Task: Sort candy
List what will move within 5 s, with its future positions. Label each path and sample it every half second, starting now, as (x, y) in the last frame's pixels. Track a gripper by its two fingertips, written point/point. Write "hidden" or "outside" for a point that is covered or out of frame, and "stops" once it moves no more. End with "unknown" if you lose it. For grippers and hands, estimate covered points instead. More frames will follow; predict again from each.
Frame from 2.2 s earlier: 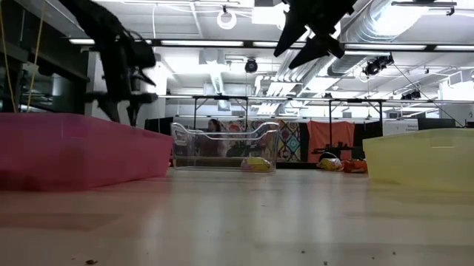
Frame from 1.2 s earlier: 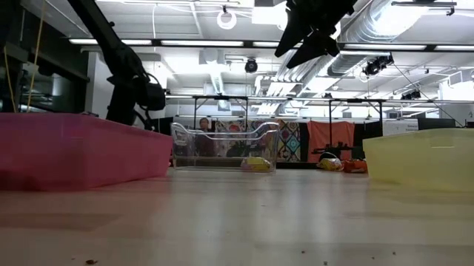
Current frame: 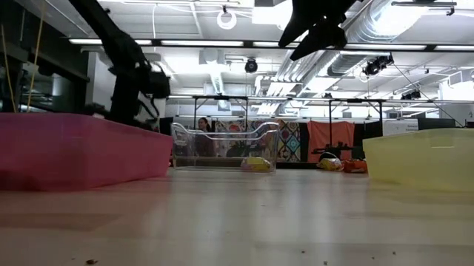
red candy packet: hidden (139, 97) (118, 95) (84, 92) hidden hidden hidden hidden hidden hidden hidden
robot's left gripper: (118, 145)/(118, 145) (134, 97)/(134, 97) (94, 62)/(94, 62) (84, 59)/(84, 58) (119, 72)/(126, 60) (115, 120)/(130, 122) (105, 132)/(119, 131) (89, 138)/(100, 138) (82, 143)/(91, 143) (72, 144)/(80, 143) (76, 153)/(82, 154)
robot's right gripper: (280, 49)/(292, 60) (281, 49)/(291, 60) (279, 53)/(291, 63) (273, 51)/(285, 61) (273, 53)/(285, 61) (271, 55)/(283, 65) (272, 56)/(283, 65) (275, 65)/(284, 69) (281, 75)/(287, 78) (290, 82)/(296, 87) (299, 87)/(304, 93)

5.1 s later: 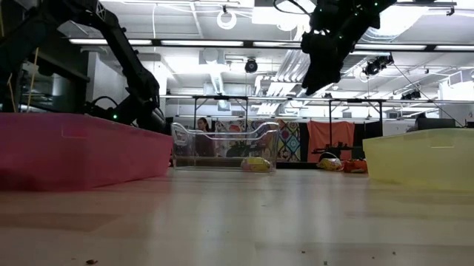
robot's left gripper: (76, 153)/(82, 154) (88, 156)/(89, 157) (132, 128)/(132, 128) (105, 134)/(105, 134) (97, 133)/(97, 133) (98, 136)/(98, 136) (92, 140)/(92, 140) (87, 146)/(87, 146) (83, 145)/(83, 145) (129, 101)/(129, 101) (126, 34)/(126, 34)
robot's right gripper: (303, 89)/(307, 95) (304, 88)/(307, 95) (294, 81)/(297, 88) (292, 80)/(296, 87) (293, 82)/(298, 89) (289, 78)/(293, 85) (290, 80)/(294, 86) (291, 80)/(296, 87) (291, 80)/(296, 87) (278, 62)/(281, 73) (235, 34)/(239, 51)

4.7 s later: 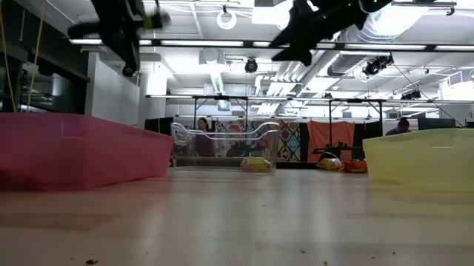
robot's left gripper: (137, 69)/(137, 69) (118, 30)/(118, 30) (120, 28)/(120, 28) (129, 44)/(129, 44) (110, 75)/(110, 75) (95, 115)/(95, 115) (68, 132)/(68, 132) (43, 99)/(43, 99) (13, 80)/(13, 80) (9, 64)/(9, 64) (22, 103)/(22, 103)
robot's right gripper: (268, 47)/(271, 60) (211, 37)/(218, 56) (154, 38)/(160, 49) (163, 54)/(163, 54) (182, 61)/(182, 61) (194, 75)/(194, 75) (211, 75)/(211, 75) (216, 75)/(216, 75) (206, 71)/(206, 71) stops

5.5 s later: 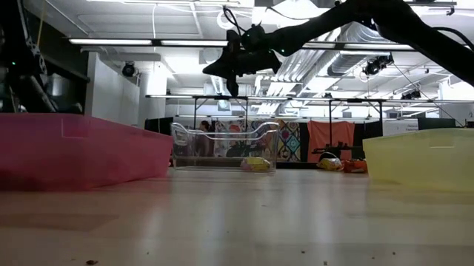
robot's left gripper: (63, 143)/(63, 143) (64, 149)/(64, 149) (56, 148)/(63, 145) (60, 151)/(70, 147) (66, 155)/(76, 150) (59, 158)/(60, 158) (60, 143)/(60, 143) (65, 144)/(66, 144) (60, 149)/(69, 146) (67, 158)/(76, 154) (68, 158)/(69, 158)

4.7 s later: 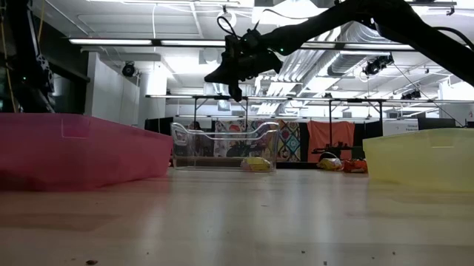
red candy packet: hidden hidden hidden (33, 109) (23, 80) (81, 49) (95, 0) hidden hidden hidden (132, 0)
robot's left gripper: (68, 159)/(76, 154) (69, 157)/(69, 157) (60, 123)/(60, 123) (26, 97)/(26, 97) (12, 66)/(12, 66) (68, 35)/(68, 35) outside outside outside outside outside
robot's right gripper: (204, 79)/(204, 79) (204, 79)/(204, 79) (204, 78)/(204, 78) (204, 78)/(204, 78) (204, 78)/(204, 78) (204, 77)/(204, 77) (212, 77)/(212, 77) (210, 75)/(210, 75) (210, 75)/(210, 75) (209, 72)/(209, 72) (204, 68)/(204, 68)

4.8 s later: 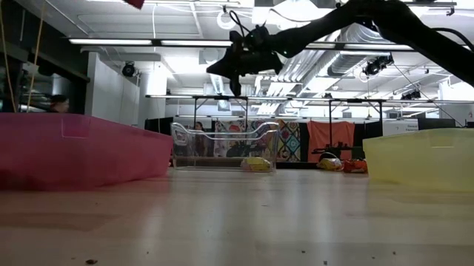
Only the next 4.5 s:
red candy packet: (132, 0) hidden (227, 5) (218, 10) (189, 22) (132, 53) (99, 87) hidden hidden hidden
robot's left gripper: outside outside outside outside (189, 6)/(189, 6) (124, 34)/(124, 34) (102, 76)/(102, 70) (122, 37)/(121, 15) (136, 29)/(139, 9) (137, 30)/(141, 11)
robot's right gripper: (205, 69)/(205, 69) (202, 65)/(202, 65) (215, 35)/(215, 35) (264, 15)/(264, 15) (263, 15)/(263, 15) outside outside outside (316, 10)/(318, 42) outside

